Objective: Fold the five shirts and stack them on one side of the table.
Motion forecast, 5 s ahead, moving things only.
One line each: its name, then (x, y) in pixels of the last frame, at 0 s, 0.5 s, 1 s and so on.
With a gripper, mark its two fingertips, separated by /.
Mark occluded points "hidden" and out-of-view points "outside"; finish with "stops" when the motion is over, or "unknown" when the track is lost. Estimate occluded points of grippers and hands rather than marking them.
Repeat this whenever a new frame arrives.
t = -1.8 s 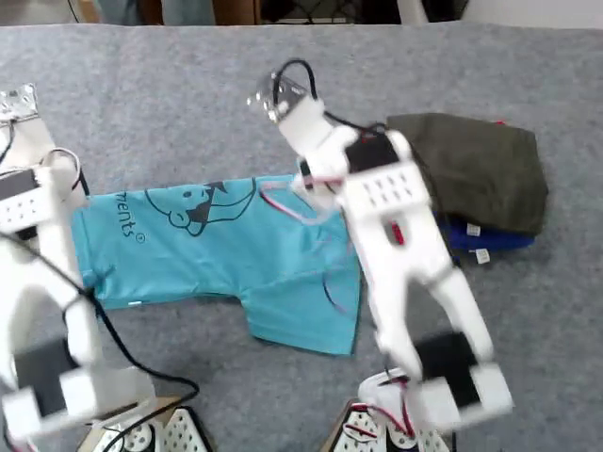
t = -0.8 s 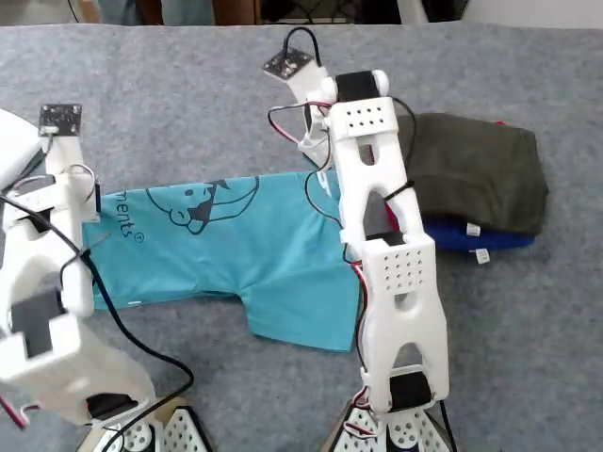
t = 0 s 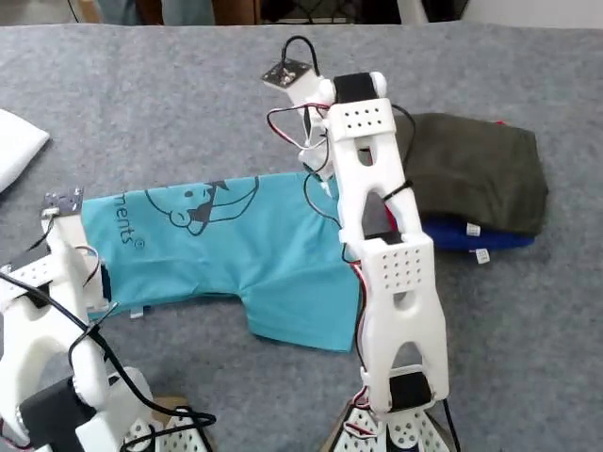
left gripper: (102, 305)/(111, 299) (87, 307)/(97, 302) (51, 265)/(64, 257) (77, 229)/(88, 223) (76, 212)/(87, 206) (75, 231)/(85, 225) (76, 258)/(85, 252) (77, 284)/(86, 279) stops
right gripper: (323, 185)/(332, 179) (318, 200)/(328, 195) (322, 176)/(331, 171) (329, 189)/(338, 185) (336, 179)/(345, 174) (330, 226)/(337, 215) (321, 290)/(326, 270) (312, 353)/(314, 326) (306, 350)/(307, 322) (302, 346)/(304, 331) (303, 337)/(305, 327)

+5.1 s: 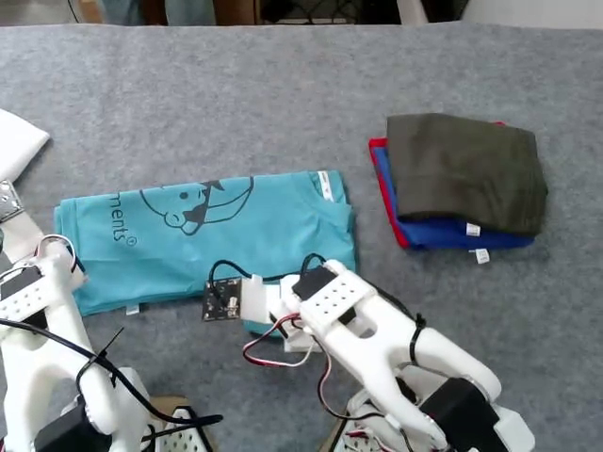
teal printed T-shirt: (219, 250) (215, 245) (208, 239) (205, 237) (205, 237) (205, 237) (204, 238) (204, 238) (174, 243) (167, 243) (213, 234)
left gripper: (77, 284)/(86, 279) (77, 284)/(86, 279) (77, 284)/(86, 279) (77, 284)/(86, 279) (73, 278)/(82, 271) (52, 245)/(62, 231) (58, 251)/(75, 242) (65, 257)/(89, 254) (28, 251)/(40, 247) (48, 232)/(59, 226) (210, 212)/(220, 210)
right gripper: (303, 335)/(305, 326) (293, 294)/(297, 285) (273, 238)/(278, 228) (264, 218)/(271, 208) (275, 208)/(285, 195) (298, 237)/(309, 218) (300, 242)/(313, 221) (302, 246)/(318, 223) (317, 233)/(323, 223) (359, 202)/(371, 190) (481, 200)/(493, 192)

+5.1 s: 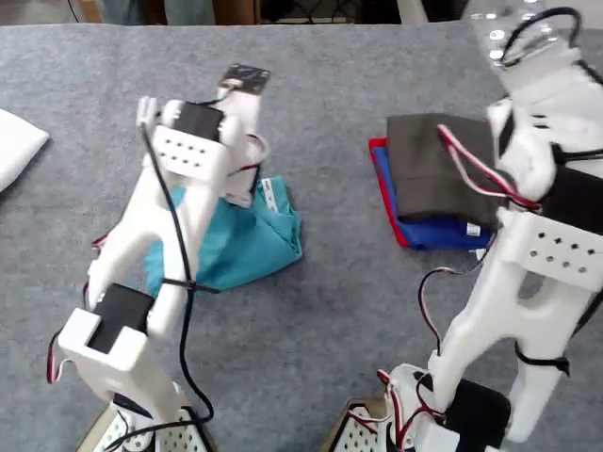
teal printed T-shirt: (222, 232) (231, 233) (231, 234) (233, 234) (233, 234) (233, 234) (233, 234) (233, 235) (238, 236) stops
left gripper: (242, 208)/(253, 207) (279, 221)/(289, 219) (284, 202)/(297, 202) (244, 186)/(261, 187) (56, 199)/(66, 195) (41, 227)/(51, 229) (51, 226)/(61, 216) (55, 229)/(65, 218) stops
right gripper: (506, 200)/(517, 192) (515, 201)/(526, 194) (505, 199)/(516, 192) (461, 200)/(472, 192) (298, 212)/(308, 202) (225, 205)/(235, 196) (219, 215)/(227, 205) (247, 227)/(256, 218) (284, 228)/(293, 219) (253, 224)/(263, 214) (244, 226)/(254, 216)

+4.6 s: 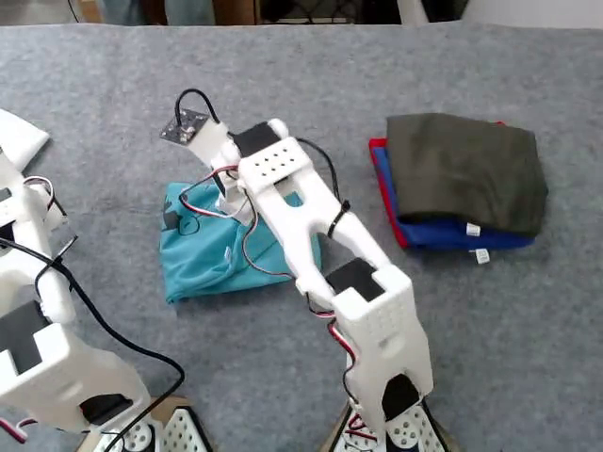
left gripper: (57, 227)/(67, 217) (57, 227)/(67, 217) (57, 227)/(67, 217) (57, 227)/(67, 217) (57, 227)/(67, 217) (57, 227)/(67, 217) (57, 227)/(67, 217) (57, 227)/(67, 217) (57, 227)/(67, 217) (61, 225)/(71, 214) (67, 219)/(77, 209)
right gripper: (244, 222)/(253, 213) (244, 226)/(254, 217) (245, 230)/(254, 221) (245, 234)/(254, 225) (270, 227)/(280, 218) (236, 215)/(245, 205) (265, 228)/(274, 219) (291, 244)/(300, 237) (330, 282)/(339, 276) (305, 272)/(315, 264) (300, 245)/(309, 236)

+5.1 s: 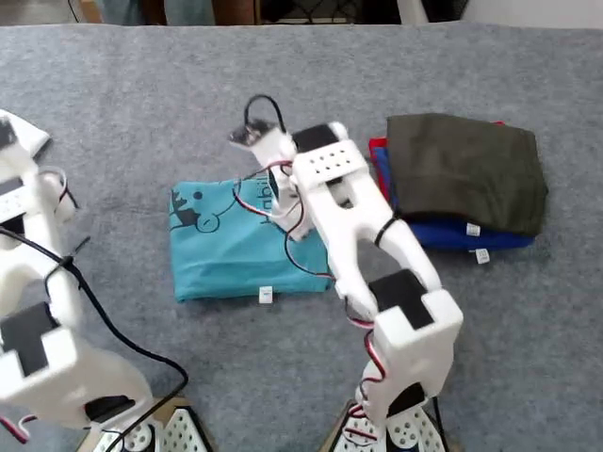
teal printed T-shirt: (251, 236) (249, 236) (248, 236) (246, 236) (246, 236) (246, 236) (247, 236) (269, 219) (306, 193) (343, 166) (411, 148)
left gripper: (68, 218)/(78, 208) (123, 211)/(134, 204) (179, 204)/(189, 201) (164, 196)/(174, 192) (131, 226)/(143, 221) (126, 242)/(137, 234) (125, 244)/(135, 234) (122, 244)/(132, 234) (118, 244)/(128, 235) (115, 245)/(124, 236) (113, 246)/(122, 236)
right gripper: (301, 238)/(310, 230) (330, 250)/(340, 242) (359, 262)/(369, 253) (352, 270)/(363, 262) (305, 275)/(328, 274) (272, 268)/(307, 272) (269, 263)/(291, 266) (294, 244)/(307, 245) (333, 215)/(345, 213) (372, 186)/(383, 181) (441, 173)/(451, 168)

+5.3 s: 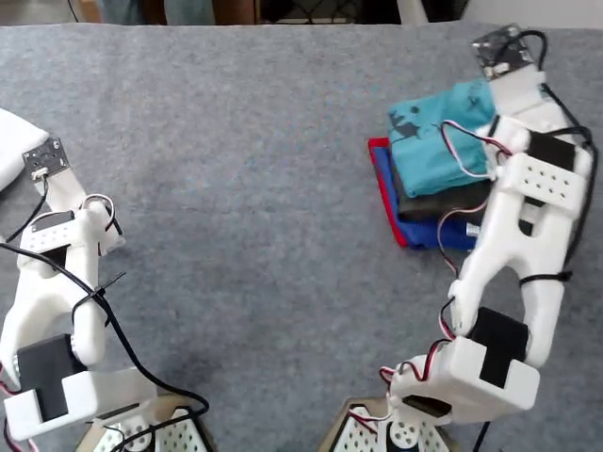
teal printed T-shirt: (464, 141) (483, 158) (487, 164) stops
white T-shirt: (17, 146) (17, 146) (17, 146) (17, 146) (17, 146) (17, 146) (17, 146) (16, 162) (88, 229) (106, 246) (111, 250)
left gripper: (113, 246)/(122, 236) (113, 246)/(122, 236) (114, 247)/(123, 237) outside outside outside outside (17, 255)/(27, 250) (170, 279)/(183, 276) outside outside
right gripper: (495, 171)/(505, 168) (507, 184)/(519, 180) (516, 176)/(536, 174) (496, 171)/(514, 171) (468, 167)/(482, 169) (456, 161)/(469, 163) (447, 154)/(461, 156) (455, 164)/(468, 165) (422, 213)/(436, 210) (340, 272)/(351, 261) (246, 332)/(253, 314)

